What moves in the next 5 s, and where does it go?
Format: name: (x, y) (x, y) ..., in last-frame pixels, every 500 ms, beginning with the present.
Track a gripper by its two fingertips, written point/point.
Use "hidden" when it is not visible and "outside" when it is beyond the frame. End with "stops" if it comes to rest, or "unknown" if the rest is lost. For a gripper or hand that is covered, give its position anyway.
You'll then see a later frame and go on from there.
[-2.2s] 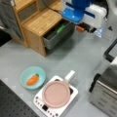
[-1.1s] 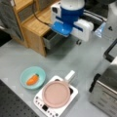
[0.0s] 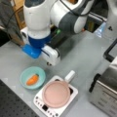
gripper: (37, 55)/(48, 63) (24, 64)/(35, 73) (23, 66)/(35, 75) (29, 70)/(42, 77) (30, 69)/(43, 76) (29, 66)/(40, 74) (30, 67)/(41, 75) (31, 71)/(42, 79) (30, 72)/(41, 80) (30, 73)/(40, 81) (30, 74)/(41, 82)

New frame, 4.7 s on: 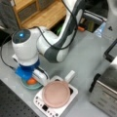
orange toy carrot: (33, 80) (33, 80) (33, 80) (33, 80) (34, 79) (36, 78) (41, 82) (46, 85) (51, 89) (54, 91) (57, 92)
gripper: (30, 73)/(40, 82) (29, 74)/(40, 83) (32, 78)/(39, 83) (33, 79)/(37, 82) (33, 76)/(38, 80) (35, 75)/(40, 79) (41, 79)/(46, 83) (45, 82)/(51, 86) (50, 85)/(55, 89) (55, 88)/(61, 92) (54, 87)/(62, 93)

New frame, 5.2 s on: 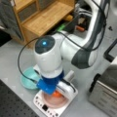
orange toy carrot: (58, 93) (58, 91) (57, 91) stops
gripper: (53, 86)/(64, 94) (52, 85)/(64, 95) (53, 79)/(67, 88) (55, 70)/(70, 79) (58, 53)/(72, 60) (66, 36)/(79, 42) (68, 31)/(80, 37) (65, 27)/(77, 33) (60, 23)/(72, 28) (60, 23)/(72, 28) (61, 23)/(73, 29)

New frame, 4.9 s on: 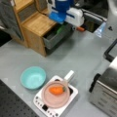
grey fabric drawer: (56, 28) (56, 28) (56, 28) (57, 29) (61, 32) (65, 34) stops
green toy vegetable: (61, 29) (60, 30) (60, 30) (60, 30) (65, 33) (70, 37) (70, 37) (71, 37) (71, 36) (71, 36) hidden
gripper: (60, 23)/(72, 28) (64, 27)/(76, 32) (64, 28)/(76, 34) (66, 30)/(77, 35) (70, 33)/(82, 38) (75, 36)/(88, 42) (75, 36)/(88, 42) (69, 33)/(81, 39) (67, 28)/(79, 34) (70, 30)/(84, 37) (63, 40)/(78, 47)

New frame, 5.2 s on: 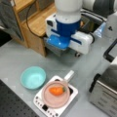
gripper: (61, 47)/(76, 54) (59, 62)/(74, 72) (59, 65)/(73, 76) (55, 67)/(66, 79) (54, 70)/(63, 82) (55, 73)/(64, 85) (55, 75)/(64, 88) (54, 78)/(62, 91) (53, 82)/(61, 95) (54, 83)/(62, 96) (54, 84)/(62, 97)

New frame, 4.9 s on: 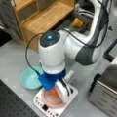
orange toy carrot: (57, 91) (57, 91) (57, 91) (57, 91) (57, 91) (56, 91) (56, 91) (55, 91) (55, 87) (56, 79) (58, 70)
gripper: (54, 84)/(62, 97) (54, 84)/(62, 97) (54, 83)/(62, 96) (55, 83)/(63, 96) (55, 83)/(63, 96) (56, 85)/(62, 94) (57, 87)/(60, 93) (57, 87)/(60, 93) (57, 83)/(61, 88) (57, 74)/(62, 78) (56, 65)/(64, 67)

